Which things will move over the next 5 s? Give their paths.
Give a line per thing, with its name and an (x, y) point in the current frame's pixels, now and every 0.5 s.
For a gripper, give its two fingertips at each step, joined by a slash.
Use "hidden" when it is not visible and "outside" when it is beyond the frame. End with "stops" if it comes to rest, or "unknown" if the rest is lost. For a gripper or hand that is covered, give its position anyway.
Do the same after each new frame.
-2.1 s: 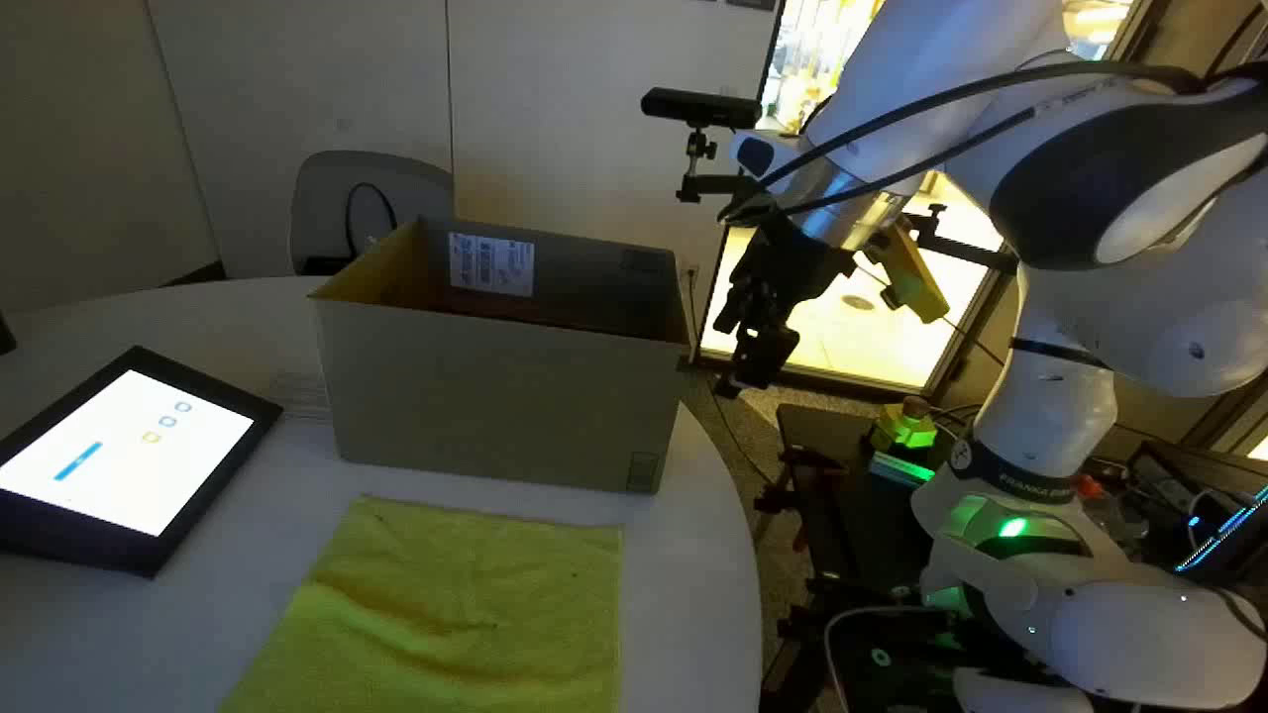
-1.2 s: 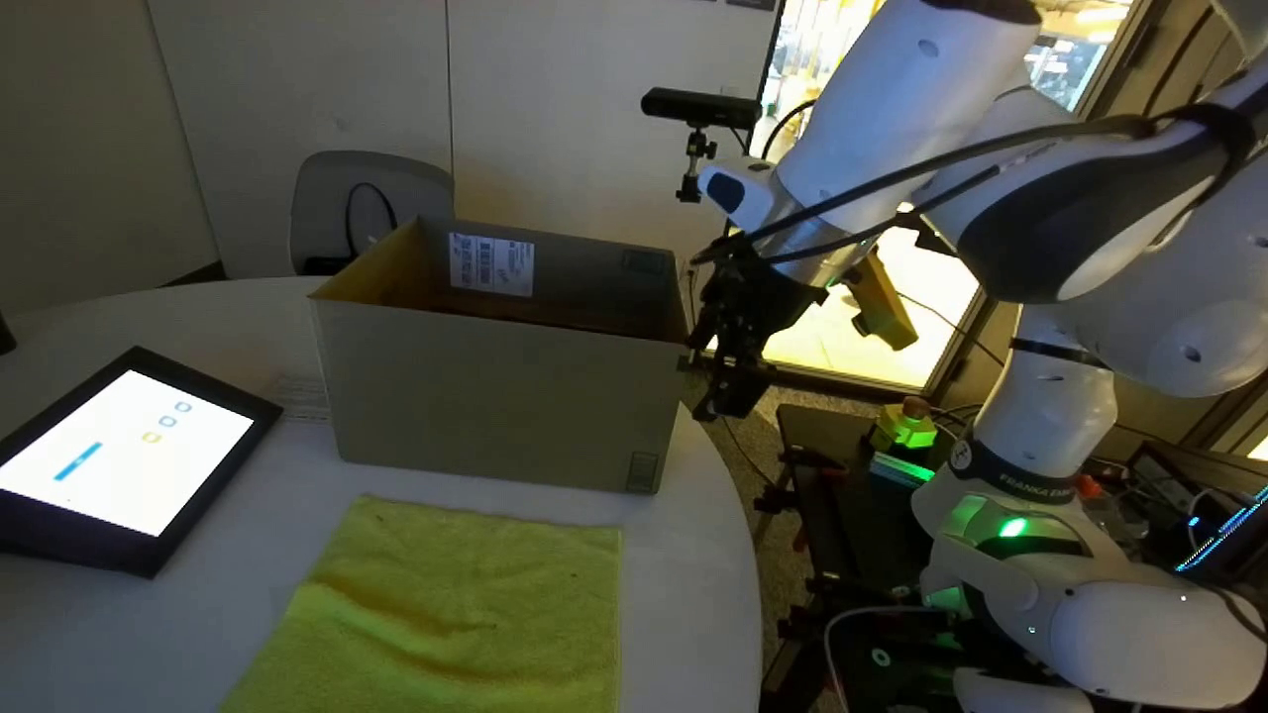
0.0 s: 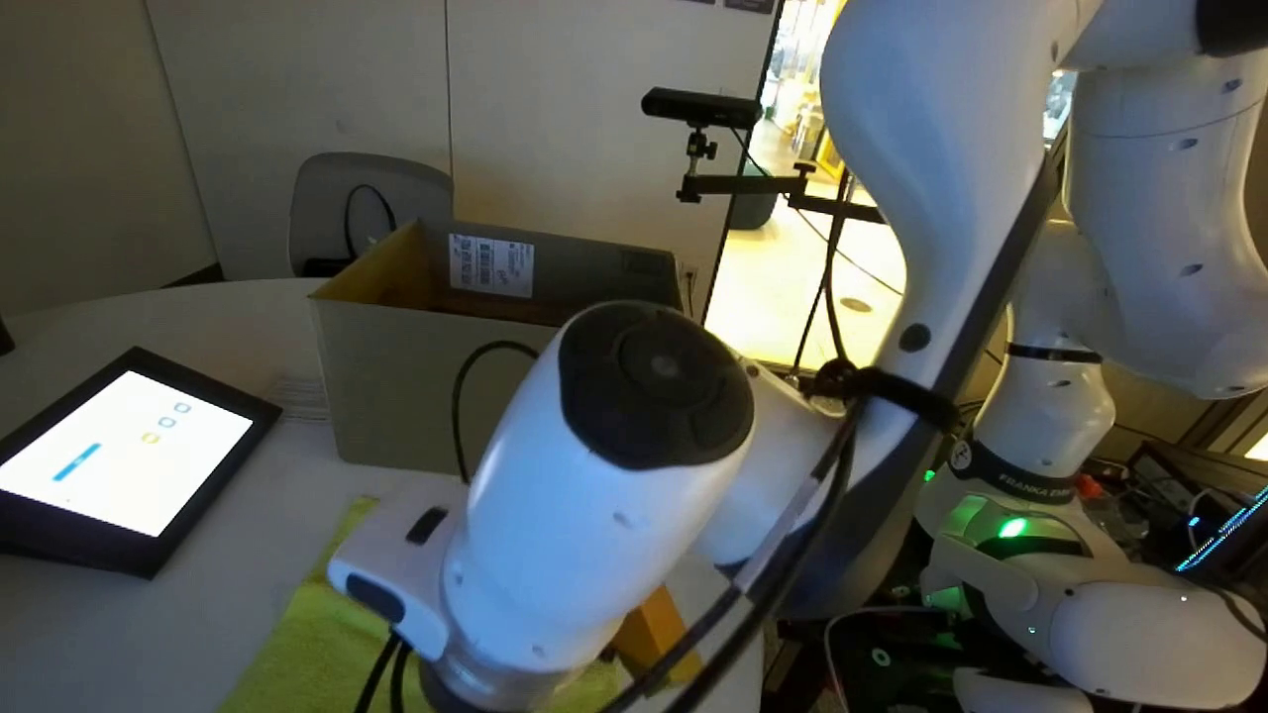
gripper: (428, 665)/outside outside outside outside outside outside outside outside outside outside outside

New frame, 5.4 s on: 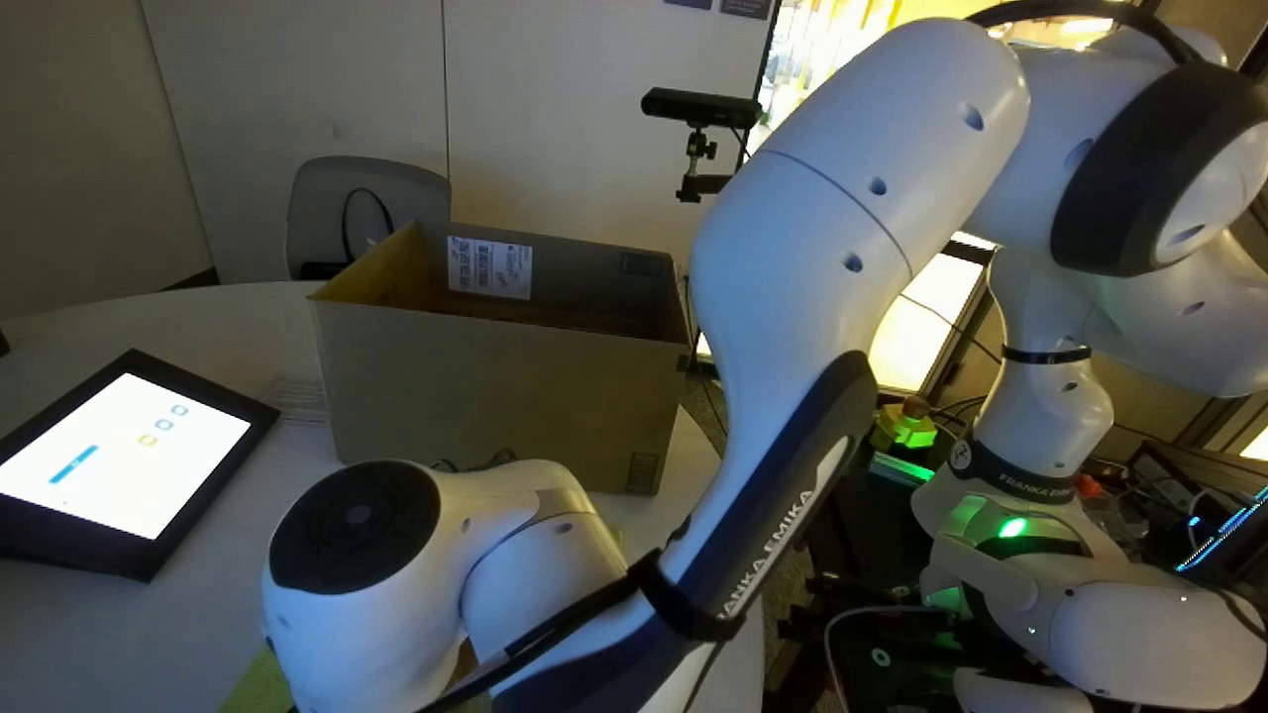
black and white marker: hidden (444, 652) (445, 624) (449, 613) (453, 617) (457, 624) (458, 626) (458, 626) (458, 626) (459, 624) (470, 614)
gripper: outside (439, 672)/(435, 692) (445, 607)/(441, 624) (453, 601)/(448, 619) (460, 573)/(440, 639) (473, 558)/(445, 640) (521, 543)/(490, 618) (576, 525)/(540, 587) (599, 519)/(559, 569) (608, 531)/(566, 575) (600, 543)/(576, 568)

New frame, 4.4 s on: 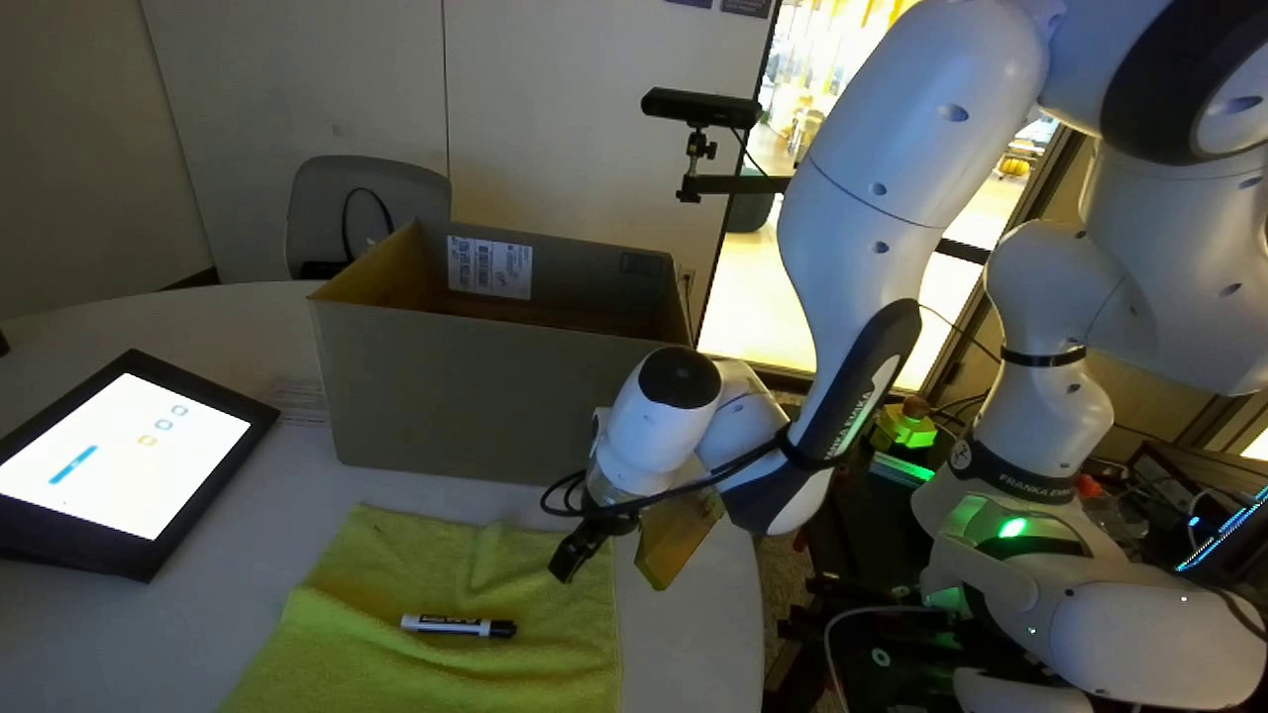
black and white marker: (458, 626) (467, 617) (483, 602) (485, 600) (485, 600) (471, 619) hidden hidden hidden hidden hidden
yellow towel: (452, 634) (455, 628) (468, 621) (470, 622) (464, 628) (449, 641) (440, 677) (439, 695) stops
gripper: (607, 530)/(566, 575) (602, 542)/(572, 572) (591, 557)/(586, 561) (585, 572)/(581, 577) (572, 601)/(569, 607) (544, 632)/(542, 639) outside outside outside outside (448, 631)/outside

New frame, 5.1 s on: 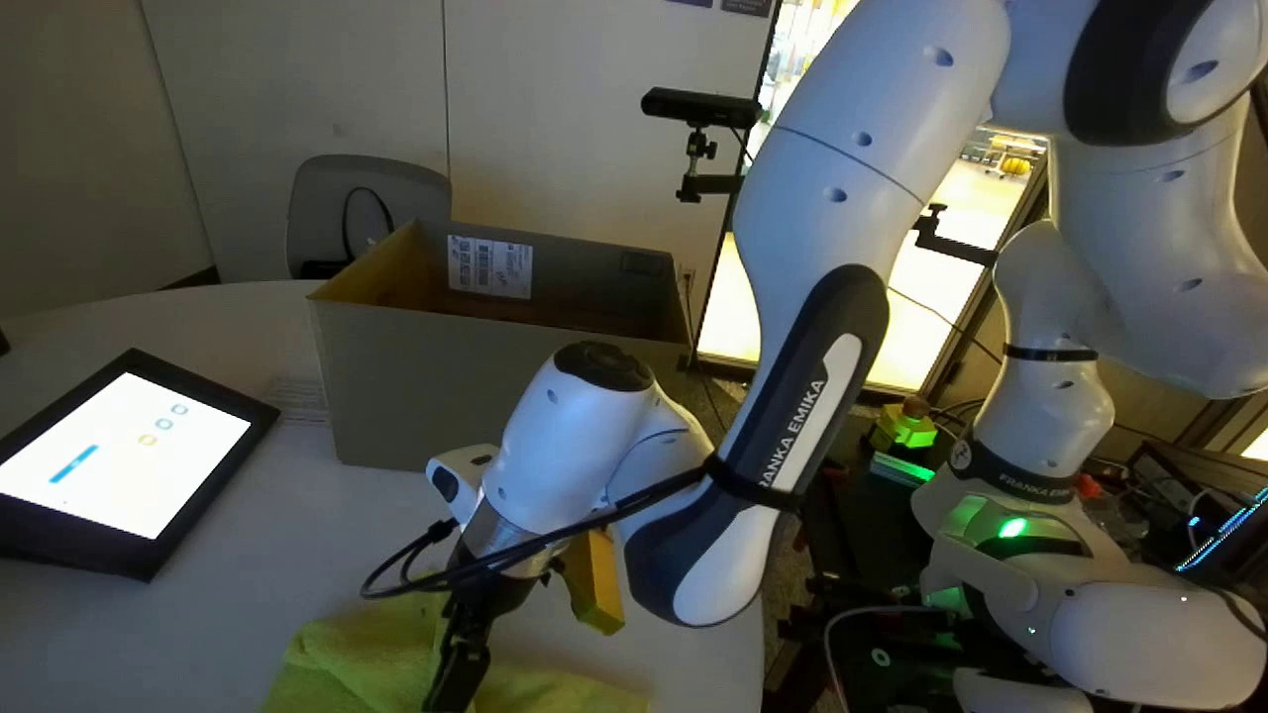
yellow towel: (442, 693) (442, 693) (441, 690) (440, 686) (439, 683) (433, 688) (419, 701) (396, 709) hidden hidden hidden
gripper: (449, 618)/(434, 705) (457, 593)/(418, 669) (466, 603)/(421, 677) (451, 623)/(422, 669) (442, 631)/(428, 652) (431, 640)/(419, 658) (411, 666)/(400, 686) outside outside outside outside

